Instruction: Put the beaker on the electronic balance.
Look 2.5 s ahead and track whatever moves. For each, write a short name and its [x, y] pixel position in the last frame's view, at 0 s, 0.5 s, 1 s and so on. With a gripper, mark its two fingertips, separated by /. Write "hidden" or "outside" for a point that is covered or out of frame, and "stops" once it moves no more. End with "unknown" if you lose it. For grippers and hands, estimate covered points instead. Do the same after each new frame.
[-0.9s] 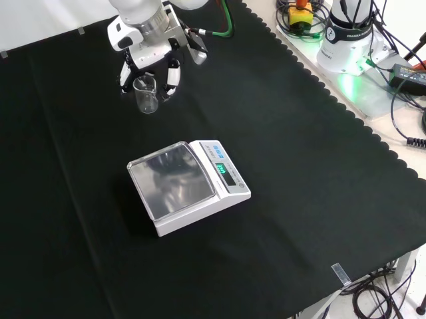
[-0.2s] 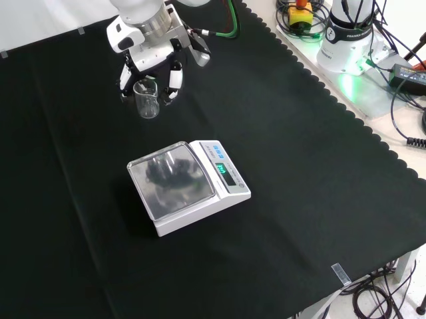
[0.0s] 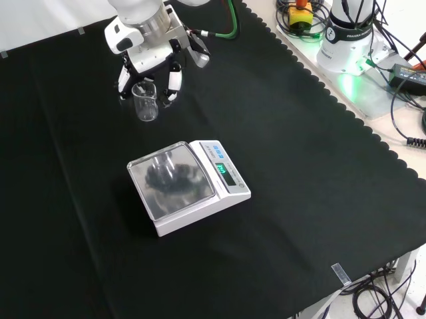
clear glass beaker: [145, 101] [143, 120] [155, 151] [168, 169] [175, 174] [175, 174]
robot gripper: [125, 104]/[164, 104] [124, 124]/[162, 123] [136, 159]/[172, 152] [151, 178]/[186, 169] [158, 188]/[191, 177] [142, 175]/[201, 166]

